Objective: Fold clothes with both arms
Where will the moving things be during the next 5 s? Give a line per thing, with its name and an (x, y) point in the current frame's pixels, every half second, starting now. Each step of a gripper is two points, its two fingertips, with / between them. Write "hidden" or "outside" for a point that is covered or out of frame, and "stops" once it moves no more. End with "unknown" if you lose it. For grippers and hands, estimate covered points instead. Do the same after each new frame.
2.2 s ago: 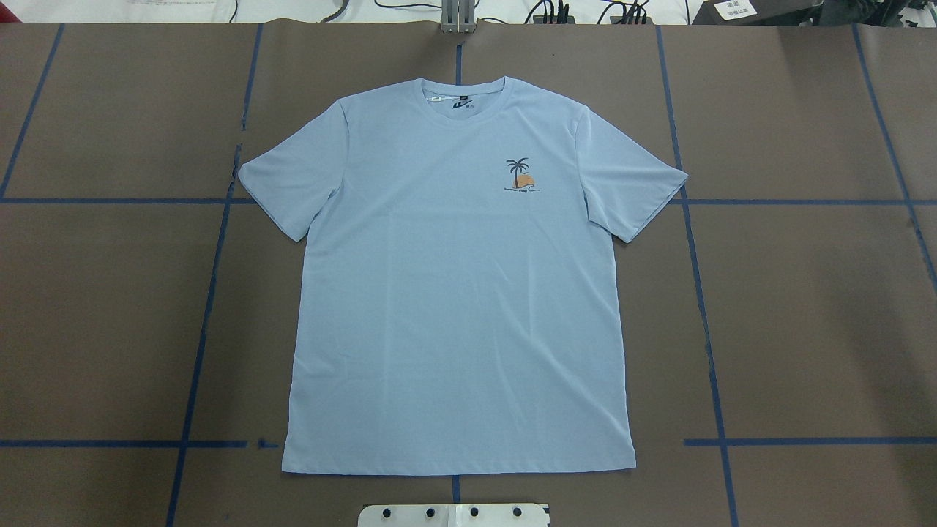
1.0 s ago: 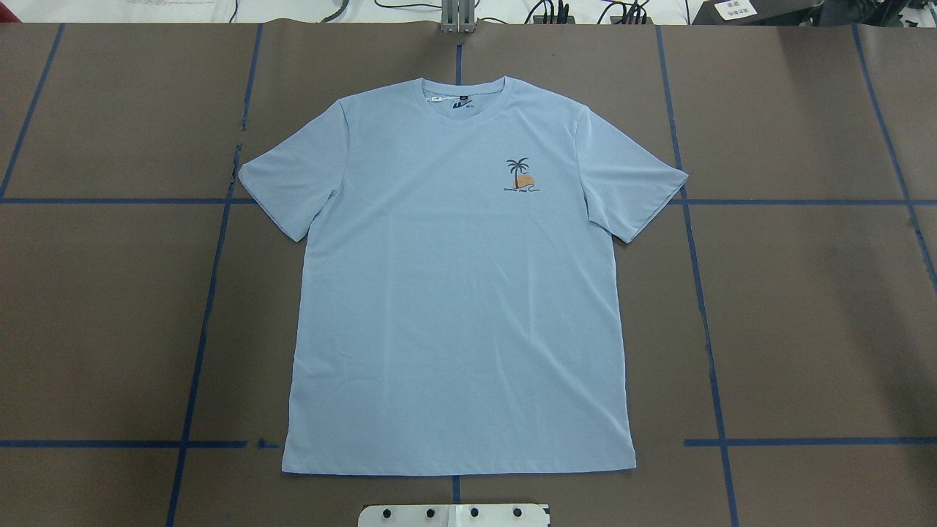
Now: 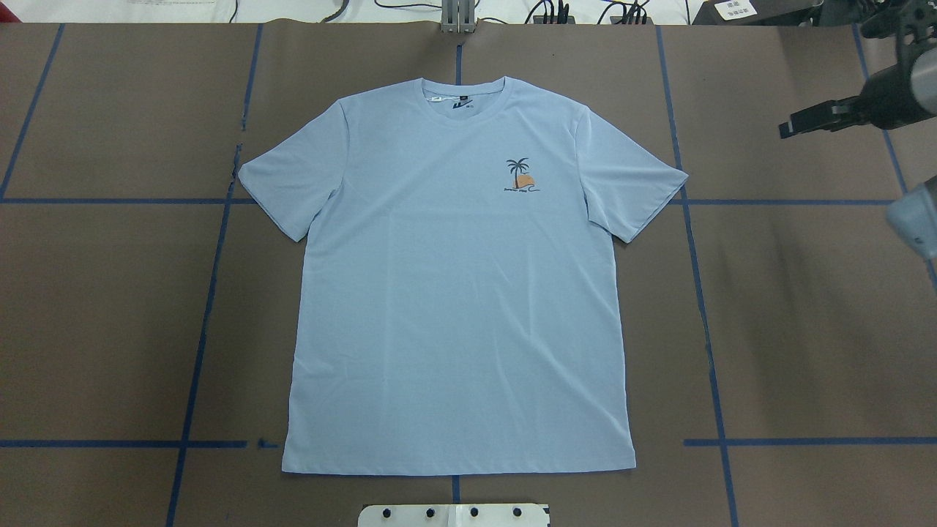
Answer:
robot's left gripper: outside outside outside outside outside outside outside outside outside (78, 104)/(126, 117) (193, 154)/(232, 158)
robot's right gripper: (781, 133)/(826, 127) (686, 163)/(717, 161) (666, 177)/(691, 176) (666, 179)/(675, 178) (654, 166)/(655, 166) (585, 150)/(586, 151) (524, 157)/(525, 157) (496, 147)/(516, 148) (511, 101)/(562, 100) (643, 50)/(694, 46) (733, 50)/(781, 42)

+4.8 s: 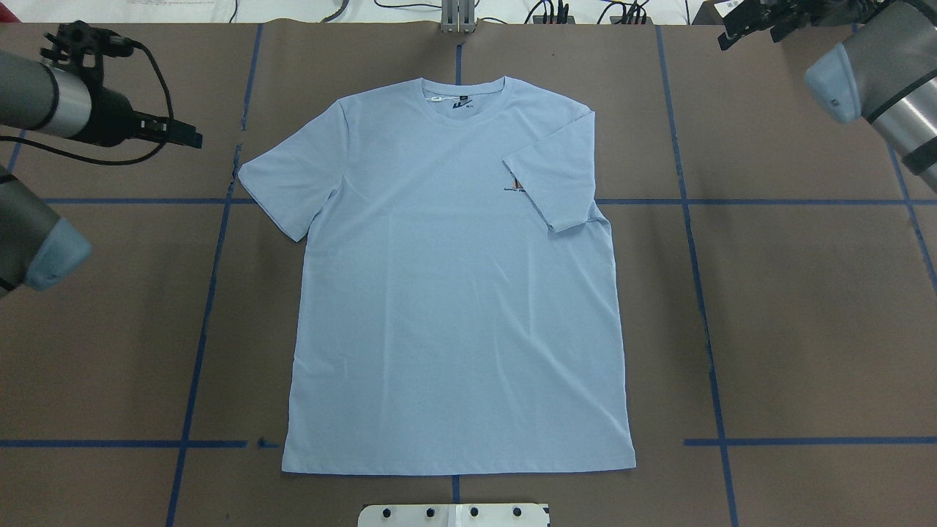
robot's left gripper: (160, 137)/(200, 143) (223, 161)/(257, 163) (228, 159)/(260, 160) (236, 165)/(262, 166) (240, 172)/(264, 174) (256, 172)/(257, 172) (294, 162)/(296, 162) (369, 174)/(371, 174) (389, 171)/(402, 171) (387, 167)/(438, 168) (351, 192)/(407, 194)
robot's right gripper: (719, 45)/(767, 38) (738, 56)/(785, 47) (732, 62)/(780, 53) (731, 64)/(779, 55) (732, 65)/(779, 56) (732, 67)/(779, 58) (729, 71)/(776, 62) (724, 75)/(771, 66) (716, 80)/(762, 70) (705, 85)/(751, 76) (654, 166)/(705, 163)

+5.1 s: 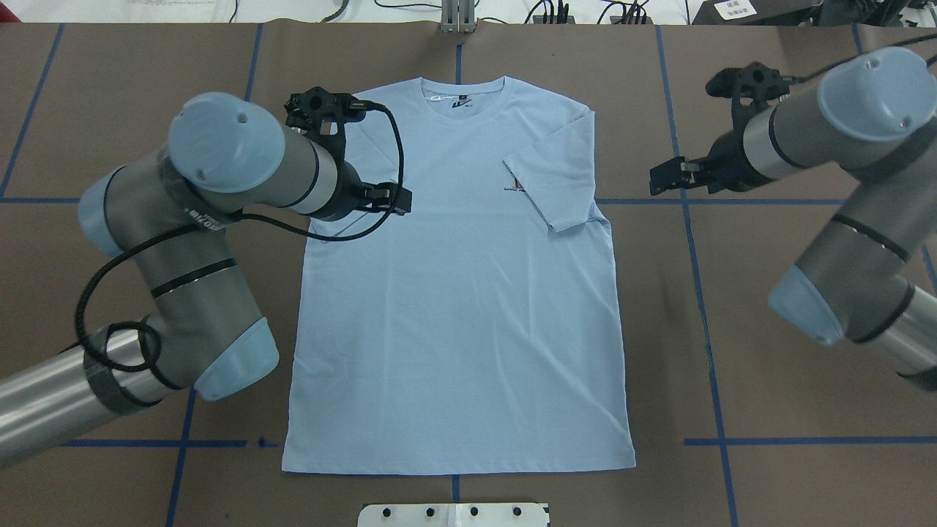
robot's left gripper: (345, 206)/(402, 209) (321, 301)/(380, 297) (295, 416)/(354, 404) (284, 474)/(331, 462) (284, 475)/(323, 466) (283, 468)/(318, 462) (280, 465)/(315, 461) (283, 466)/(312, 462) (285, 466)/(310, 463) (295, 467)/(303, 466) (305, 466)/(305, 466)
robot's right gripper: (653, 189)/(706, 188) (651, 306)/(709, 313) (606, 387)/(661, 407) (595, 415)/(650, 435) (595, 415)/(650, 435) (595, 415)/(650, 435) (596, 415)/(651, 435) (596, 415)/(651, 435) (597, 415)/(652, 435) (598, 416)/(653, 435) (605, 421)/(658, 442)

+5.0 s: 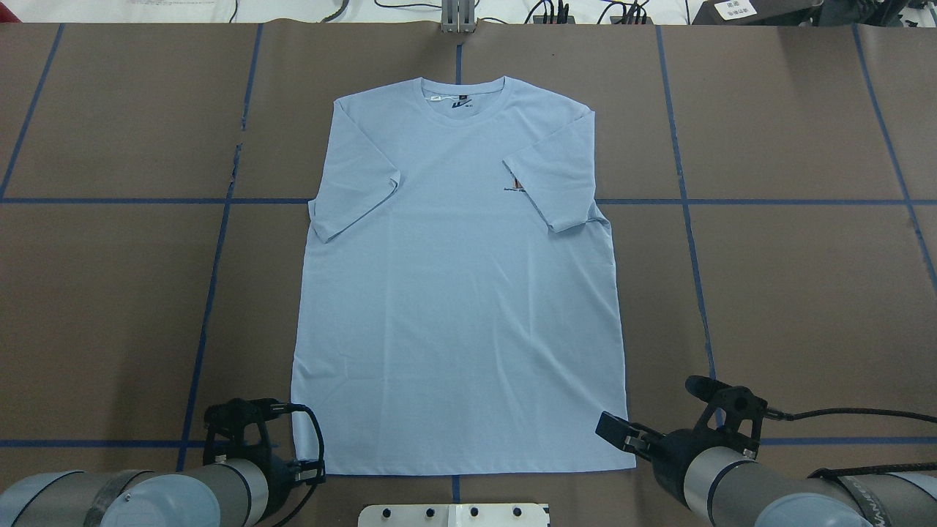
light blue T-shirt: (460, 284) (460, 284) (460, 284) (460, 284) (460, 284) (460, 285) (457, 316) (452, 283) (448, 246) (448, 223) (451, 217)
robot's left gripper: (304, 466)/(305, 466) (309, 456)/(309, 456) (310, 447)/(310, 446) (308, 445)/(308, 445) (307, 445)/(308, 445) (306, 447)/(306, 447) (274, 489)/(275, 489) (265, 416)/(266, 416) (268, 252)/(269, 253) (279, 168)/(280, 168) (303, 131)/(303, 131)
robot's right gripper: (603, 419)/(657, 439) (616, 445)/(667, 466) (615, 455)/(660, 474) (611, 459)/(647, 474) (620, 461)/(634, 467) (625, 456)/(626, 456) (644, 471)/(645, 472) (626, 380)/(627, 380) (599, 238)/(600, 238) (602, 160)/(603, 160) (579, 123)/(580, 123)

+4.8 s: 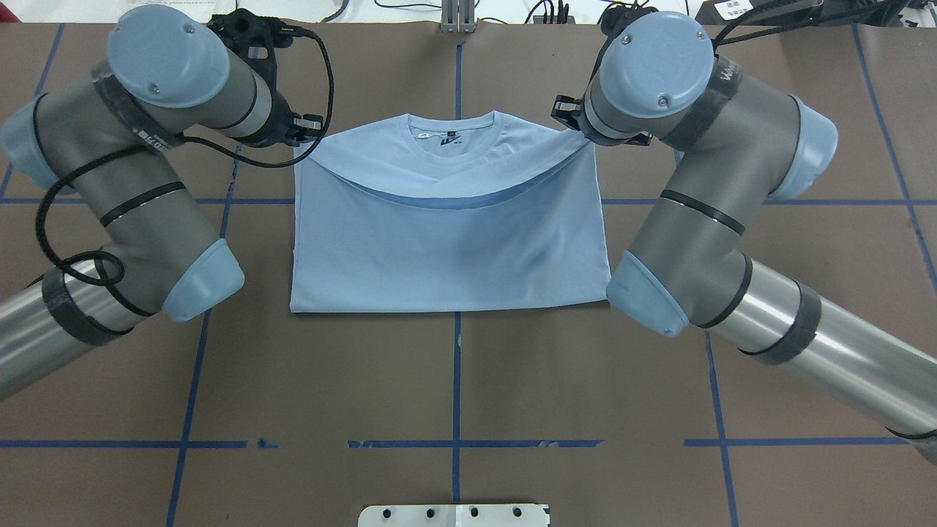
robot's left gripper: (296, 138)/(296, 138) (310, 126)/(310, 126) (309, 128)/(310, 128) (309, 127)/(310, 127) (301, 125)/(318, 127) (263, 155)/(314, 164) (274, 245)/(323, 248) (288, 273)/(318, 273) (286, 281)/(309, 282) (295, 295)/(313, 296) (296, 294)/(296, 294)
robot's right gripper: (589, 132)/(590, 132) (578, 125)/(579, 125) (584, 127)/(585, 128) (593, 120)/(594, 120) (581, 118)/(607, 124) (570, 111)/(623, 117) stops

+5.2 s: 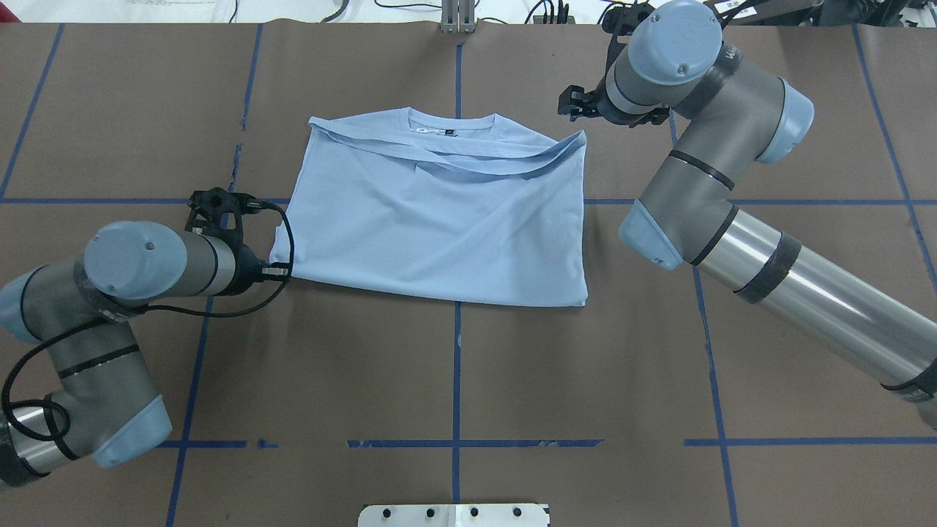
light blue T-shirt: (438, 206) (403, 194) (368, 161) (355, 157) (354, 157) (354, 157) (354, 157) (355, 157) (362, 158) (379, 167) (435, 201)
robot's left gripper: (273, 269)/(274, 269) (232, 162)/(232, 162) (221, 79)/(221, 79) (194, 60)/(227, 70) (178, 62)/(228, 75) (177, 70)/(227, 83) stops
robot's right gripper: (574, 116)/(627, 122) (571, 116)/(625, 122) (573, 117)/(628, 124) (529, 128)/(581, 140) (465, 126)/(501, 140) (443, 147)/(477, 158) (450, 154)/(481, 162) (455, 155)/(480, 161) (467, 156)/(468, 156) (492, 163)/(493, 163) (545, 236)/(546, 236)

